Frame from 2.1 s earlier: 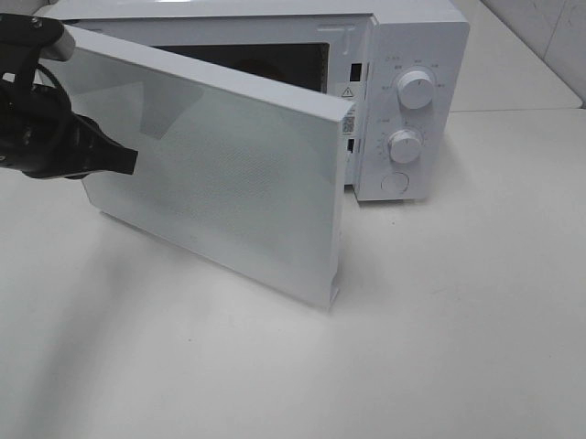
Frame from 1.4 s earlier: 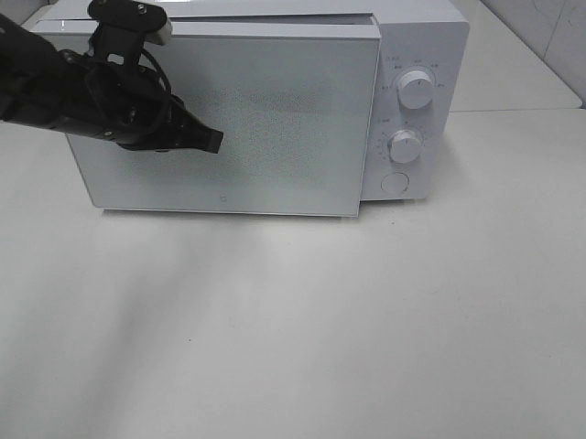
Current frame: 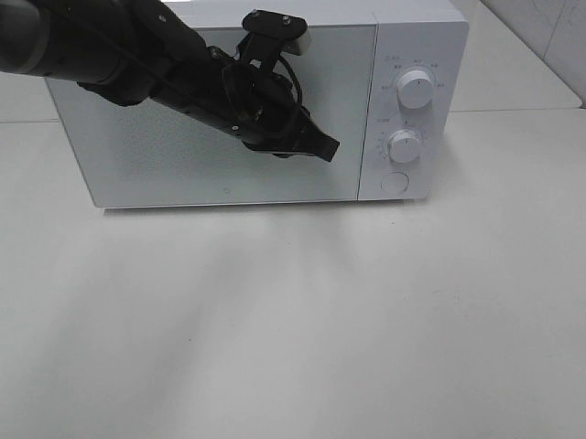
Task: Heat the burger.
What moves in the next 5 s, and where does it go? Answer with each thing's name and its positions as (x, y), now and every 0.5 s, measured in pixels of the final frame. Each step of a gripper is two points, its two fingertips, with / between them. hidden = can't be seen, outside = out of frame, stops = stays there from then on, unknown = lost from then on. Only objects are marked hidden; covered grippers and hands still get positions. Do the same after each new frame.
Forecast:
left gripper: (299, 131)/(304, 135) (238, 150)/(244, 153) (134, 160)/(140, 159) (36, 134)/(42, 132) outside outside outside outside outside outside outside

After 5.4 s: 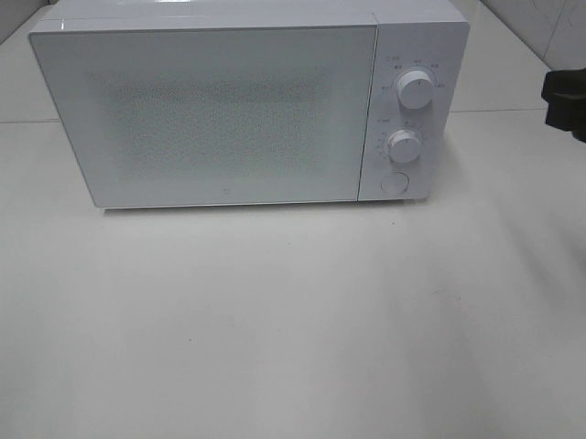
right gripper: (548, 82)/(584, 79) (486, 106)/(531, 99) (432, 128)/(482, 120) (405, 145)/(456, 140) (384, 157)/(436, 155) (384, 148)/(435, 145) (384, 138)/(435, 136) (381, 150)/(432, 147) (384, 147)/(426, 145) (392, 143)/(417, 151) (401, 135)/(407, 161)

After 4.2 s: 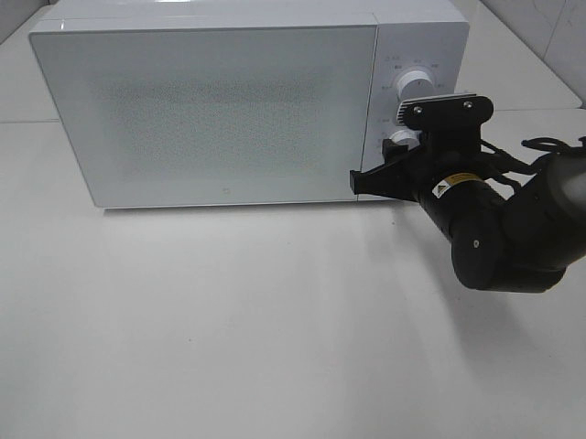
right gripper: (387, 148)/(422, 145) (396, 140)/(413, 155) (404, 131)/(403, 165) (400, 123)/(402, 176) (380, 113)/(409, 157) (365, 152)/(396, 194) (352, 203)/(377, 247) (410, 246)/(464, 240) (512, 231)/(564, 220) outside outside

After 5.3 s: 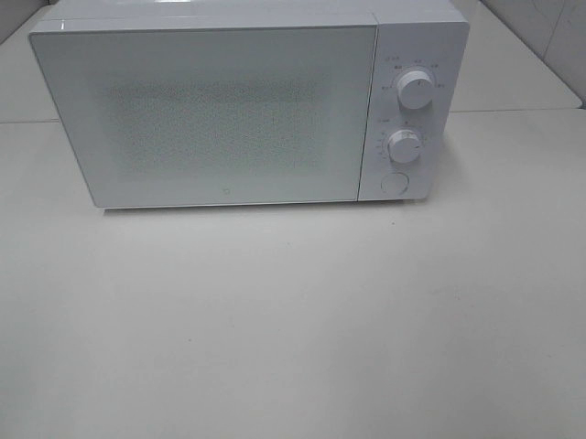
right gripper: outside outside outside outside outside outside outside (579, 122)/(584, 122) (564, 128)/(571, 127) (442, 163)/(449, 161) (375, 195)/(382, 193)

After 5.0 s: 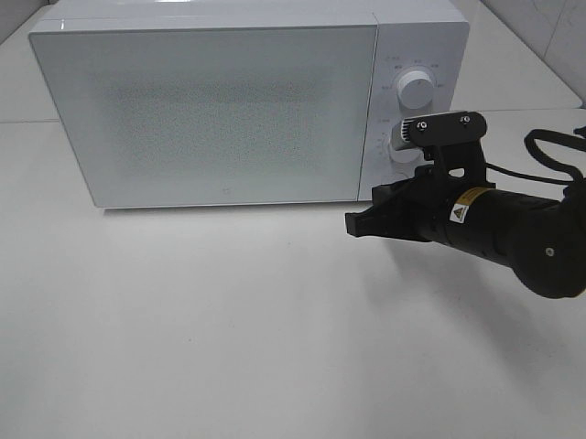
white microwave door: (215, 114) (215, 114) (215, 114) (215, 114) (215, 114) (215, 114) (211, 135) (185, 171) (145, 196) (133, 203) (133, 203)
right gripper: (375, 195)/(382, 193) (381, 198)/(387, 199) (388, 183)/(393, 187) (396, 169)/(400, 175) (396, 186)/(399, 190) (392, 182)/(396, 187) (393, 181)/(396, 185) (393, 180)/(396, 185) (394, 174)/(398, 179) (378, 169)/(383, 171) (363, 169)/(369, 167)

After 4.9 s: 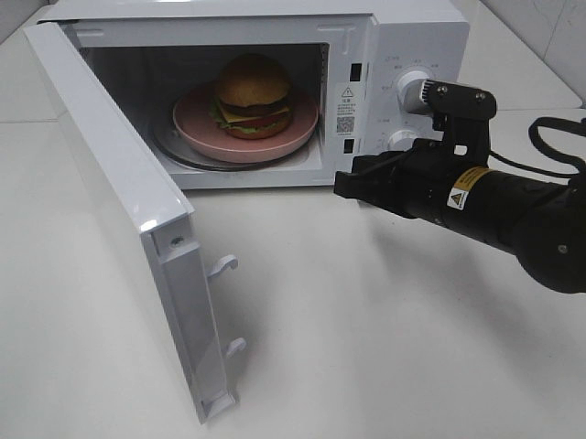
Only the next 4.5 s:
right gripper: (356, 166)/(363, 163) (390, 184)/(396, 183) (399, 212)/(406, 211) (394, 244)/(400, 243) (392, 245)/(399, 244) (391, 246)/(398, 244) (381, 241)/(387, 240) (342, 226)/(347, 224) (303, 217)/(308, 215) (248, 197)/(252, 193)

